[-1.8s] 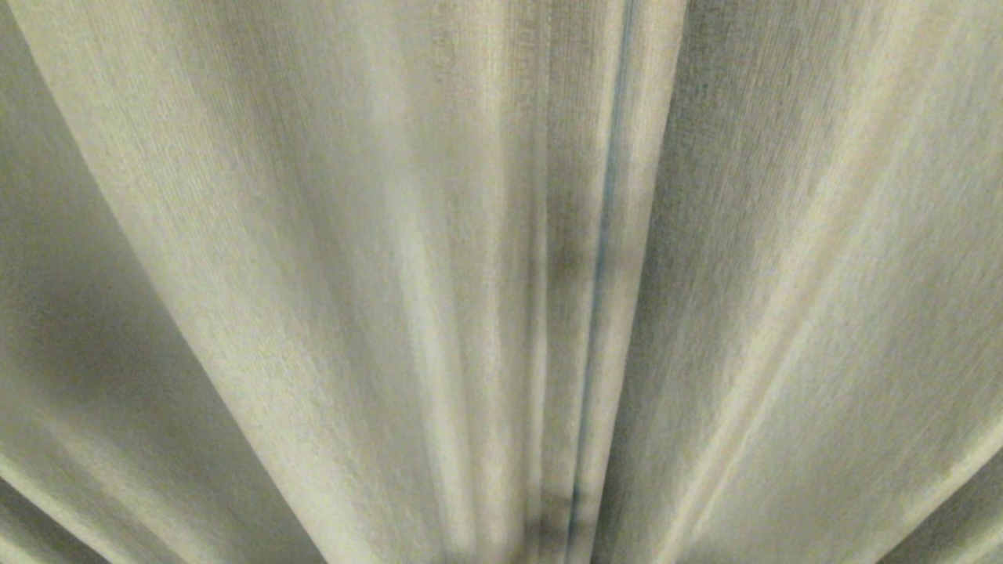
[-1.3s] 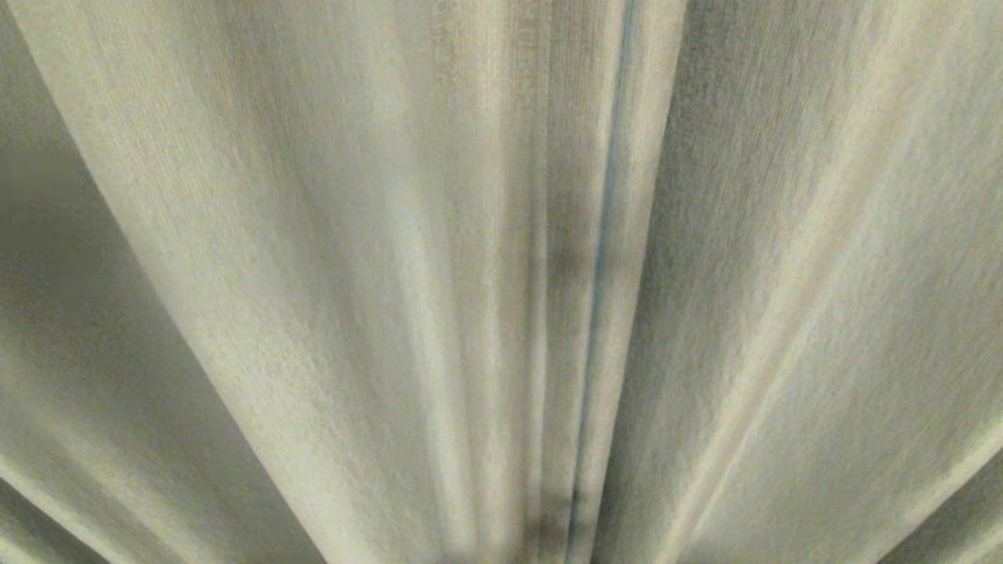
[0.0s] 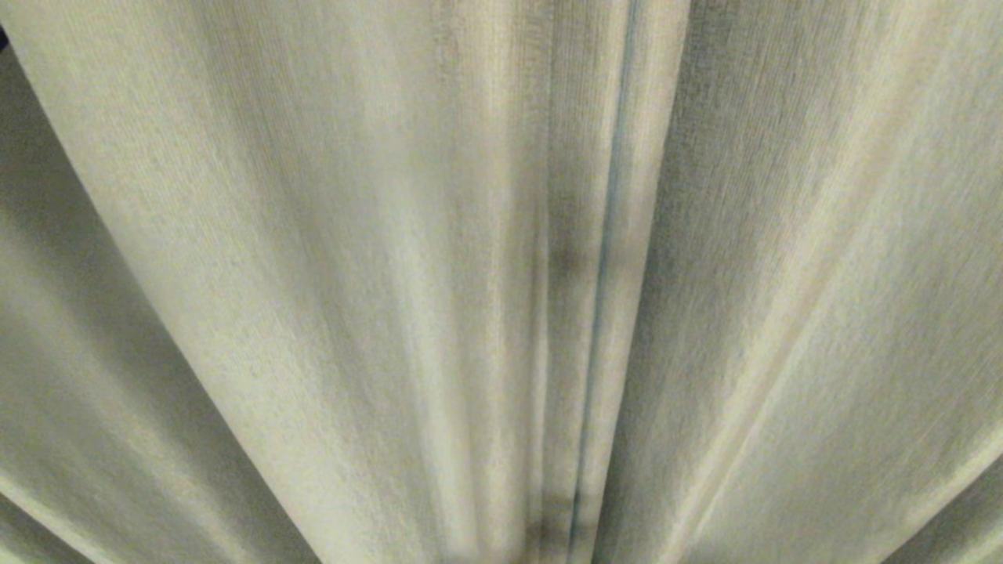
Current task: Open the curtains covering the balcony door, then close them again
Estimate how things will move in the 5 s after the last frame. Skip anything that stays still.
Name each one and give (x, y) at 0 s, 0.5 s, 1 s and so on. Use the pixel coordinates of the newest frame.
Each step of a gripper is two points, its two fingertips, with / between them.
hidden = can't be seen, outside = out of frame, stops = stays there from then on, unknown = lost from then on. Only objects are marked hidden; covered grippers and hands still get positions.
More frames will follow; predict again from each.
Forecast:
beige blackout curtain: (291, 279) (293, 279) (290, 279) (274, 279) (253, 280) (221, 285) (182, 295) (160, 307) (156, 314) (116, 390) (93, 434)
beige blackout curtain: (796, 287) (796, 287) (792, 286) (776, 285) (756, 284) (746, 283) (748, 283) (765, 287) (820, 302) (880, 357) (915, 419)

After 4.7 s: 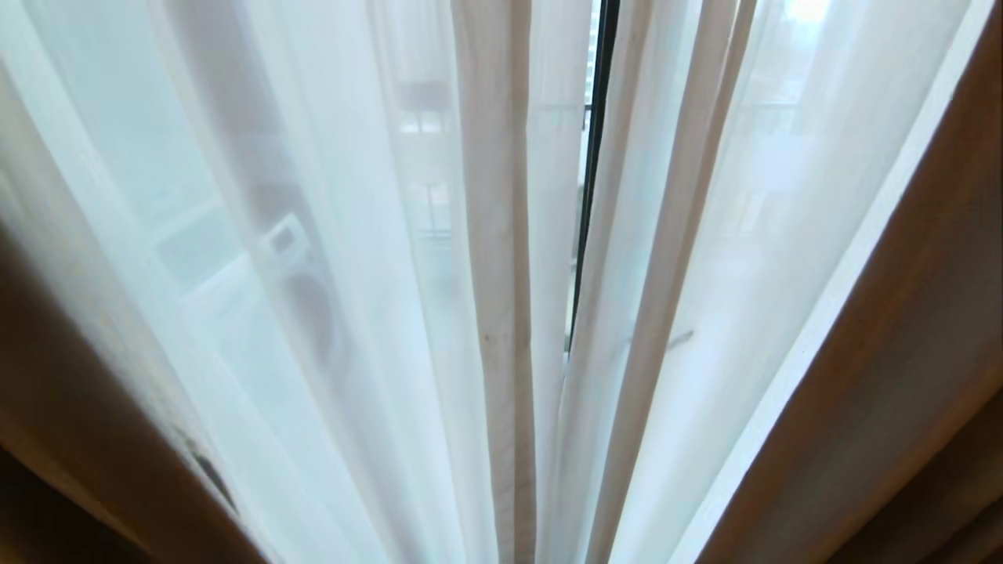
beige blackout curtain: (86, 447) (99, 423) (96, 434) (91, 457) (66, 496) (50, 522) (41, 527) (33, 534) stops
beige blackout curtain: (906, 392) (922, 443) (931, 473) (937, 494) (962, 521) (980, 544) hidden (980, 545) stops
left gripper: outside outside outside outside outside outside outside outside (56, 238)/(6, 216) (87, 409)/(63, 395) outside

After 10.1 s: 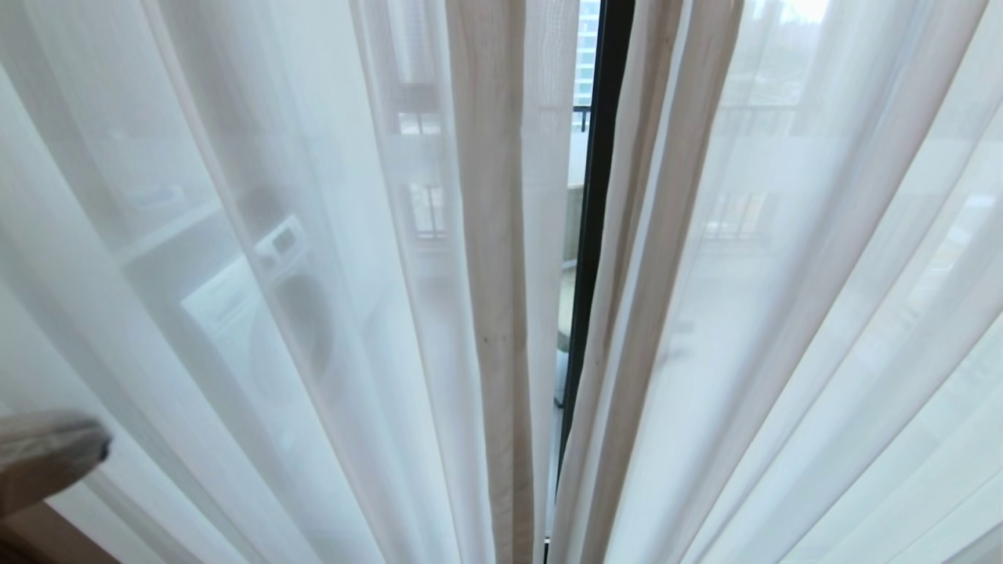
white sheer curtain: (285, 273) (285, 273) (285, 273) (285, 273) (285, 273) (285, 273) (285, 273) (284, 274) (276, 277) (238, 288) (189, 299)
left gripper: (108, 447)/(97, 426) (238, 327)/(206, 304) (368, 208)/(315, 182) (479, 112)/(392, 85) (558, 24)/(509, 13) (571, 26)/(528, 21) (530, 26)/(498, 22) (486, 25)/(463, 22) (442, 16)/(426, 13) (288, 13)/(272, 10) (145, 13)/(129, 9)

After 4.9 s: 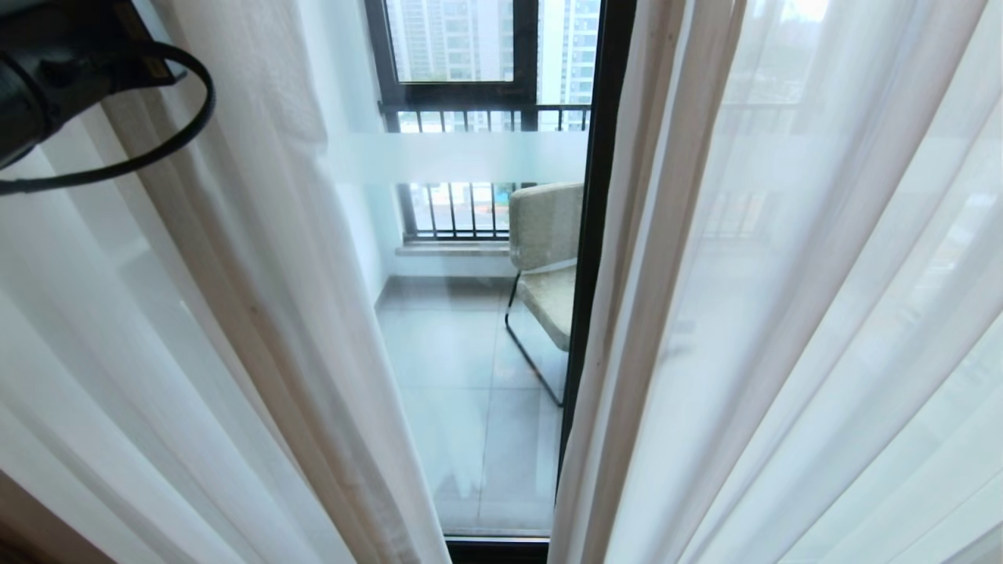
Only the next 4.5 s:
beige blackout curtain: (38, 533) (36, 534) (33, 536) (32, 537) (31, 537) (35, 533) (48, 521) (62, 505) (76, 483) (89, 462)
white sheer curtain: (193, 299) (166, 301) (158, 302) (157, 307) (156, 310) (154, 311) (155, 313) (154, 312) (158, 305) (163, 298)
left gripper: (152, 13)/(136, 9) (101, 13)/(85, 9) (86, 16)/(71, 13) (71, 25)/(55, 22) (58, 31)/(42, 28) stops

